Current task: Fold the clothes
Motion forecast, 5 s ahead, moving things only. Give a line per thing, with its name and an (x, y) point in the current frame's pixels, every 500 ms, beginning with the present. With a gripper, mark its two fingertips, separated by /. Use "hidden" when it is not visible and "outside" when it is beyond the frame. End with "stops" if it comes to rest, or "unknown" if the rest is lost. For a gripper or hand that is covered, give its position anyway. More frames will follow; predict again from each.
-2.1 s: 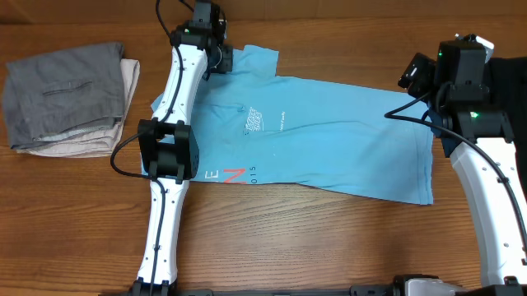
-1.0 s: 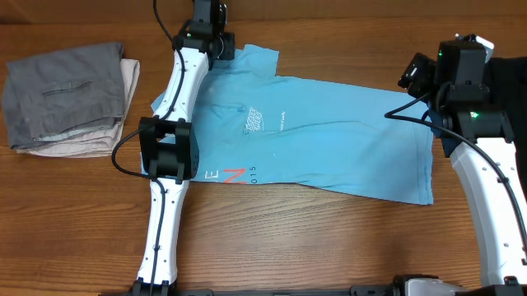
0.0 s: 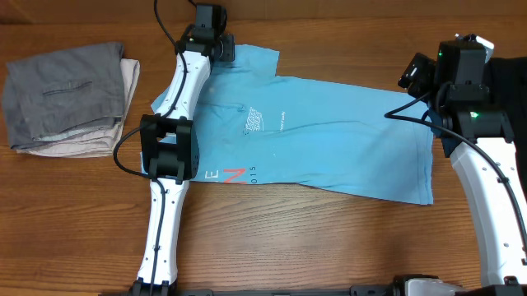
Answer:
robot's left gripper: (210, 45)/(229, 45) (212, 33)/(225, 33) (202, 37)/(217, 36) (198, 43)/(215, 42) (204, 44)/(221, 43) (209, 45)/(221, 45) (212, 46)/(221, 46) (221, 46)/(221, 46) (221, 40)/(221, 40) (219, 36)/(219, 36) (223, 38)/(223, 38)
robot's right gripper: (416, 67)/(459, 88) (416, 68)/(459, 88) (416, 67)/(459, 88) (416, 67)/(459, 88) (416, 67)/(459, 88) (416, 67)/(459, 88) (416, 67)/(459, 88) (416, 67)/(459, 88) (416, 67)/(459, 88) (414, 66)/(457, 85) (432, 84)/(454, 95)

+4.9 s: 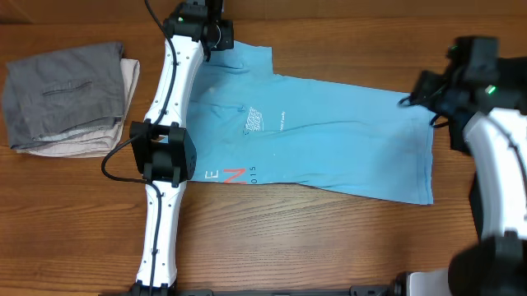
light blue t-shirt: (290, 132) (290, 132) (290, 132) (290, 132) (290, 133) (288, 136) (285, 143) (281, 150) (278, 151) stops
robot's left gripper: (223, 38)/(223, 38) (223, 39)/(223, 39) (222, 39)/(222, 39) (221, 39)/(221, 39) (214, 43)/(214, 43) (186, 51)/(186, 51) (172, 76)/(173, 76) (167, 97)/(167, 97) (168, 129)/(168, 129) (166, 149)/(166, 149) (159, 135)/(159, 135)
robot's right gripper: (420, 90)/(445, 100) (425, 89)/(441, 95) (432, 94)/(445, 99) (426, 100)/(434, 102) (420, 101)/(420, 101) (424, 105)/(424, 105) (429, 130)/(429, 130) (442, 157)/(442, 157) (438, 168)/(438, 168) (432, 181)/(432, 181) (431, 184)/(431, 184)

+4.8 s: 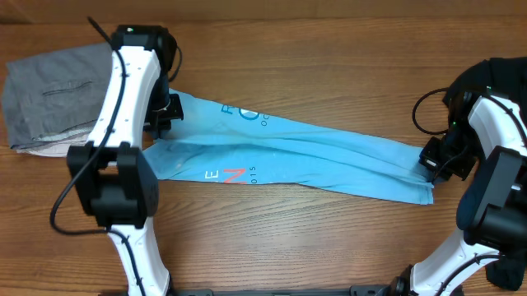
robot's left gripper: (159, 139)/(160, 139) (164, 146)/(164, 146) (163, 150)/(163, 150) (157, 149)/(158, 149) (151, 151)/(151, 151) (145, 129)/(159, 126) (205, 116)/(205, 116) (217, 135)/(217, 135) (217, 136)/(217, 136) (208, 112)/(208, 112) (168, 117)/(184, 112)
robot's right gripper: (431, 183)/(431, 183) (430, 185)/(430, 185) (427, 190)/(427, 190) (429, 181)/(429, 181) (437, 181)/(437, 181) (432, 160)/(450, 171) (346, 138)/(348, 138) (281, 142)/(282, 142) (272, 157)/(274, 158) (267, 179)/(269, 179) (280, 181)/(280, 180)

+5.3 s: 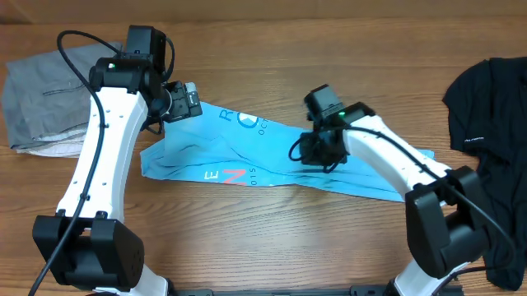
light blue t-shirt: (274, 155) (274, 155) (277, 158) (277, 158) (278, 159) (278, 159) (278, 159) (279, 158) (295, 156) (310, 152) (293, 151)
robot's right gripper: (311, 160)/(311, 160) (328, 169)/(328, 169) (351, 194)/(351, 194) (382, 189)/(382, 189) (411, 204)/(411, 204) (417, 165)/(435, 177) (407, 167)/(427, 180) (421, 174)/(421, 175) (441, 157)/(441, 157) (477, 140)/(478, 140) (398, 122)/(398, 122)

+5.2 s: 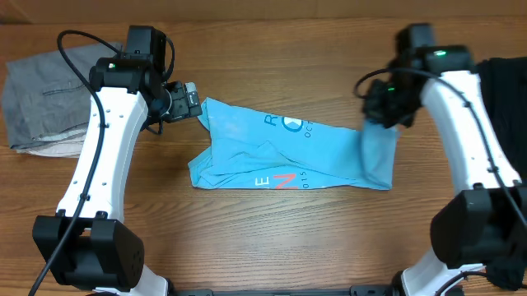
light blue t-shirt: (287, 150) (282, 150) (279, 150) stops
robot's right gripper: (367, 119)/(367, 119) (315, 132)/(315, 132) (307, 128)/(307, 128) (296, 131)/(298, 131) (282, 135)/(295, 137) (321, 137)/(321, 137) (311, 151)/(311, 151) (287, 181)/(287, 181) (293, 142)/(293, 142) (281, 132)/(281, 132) (281, 127)/(287, 127)

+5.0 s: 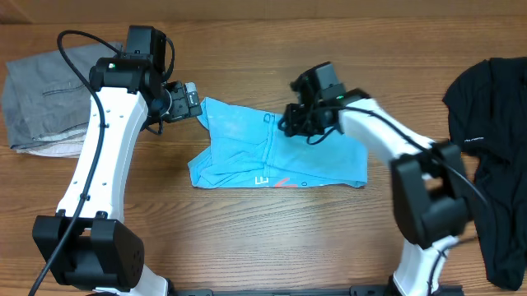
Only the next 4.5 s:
light blue t-shirt: (276, 148) (276, 148) (276, 148) (306, 151) (346, 154) (337, 150) (322, 150) (318, 152) (313, 152) (311, 152)
robot's right gripper: (281, 127)/(287, 127) (359, 132)/(380, 138) (354, 151)/(370, 156) (372, 162)/(373, 162) (437, 149)/(438, 149) (395, 119)/(395, 119) (329, 117)/(330, 117) (290, 129)/(291, 130) (279, 132)/(282, 132) (274, 136)/(288, 139)

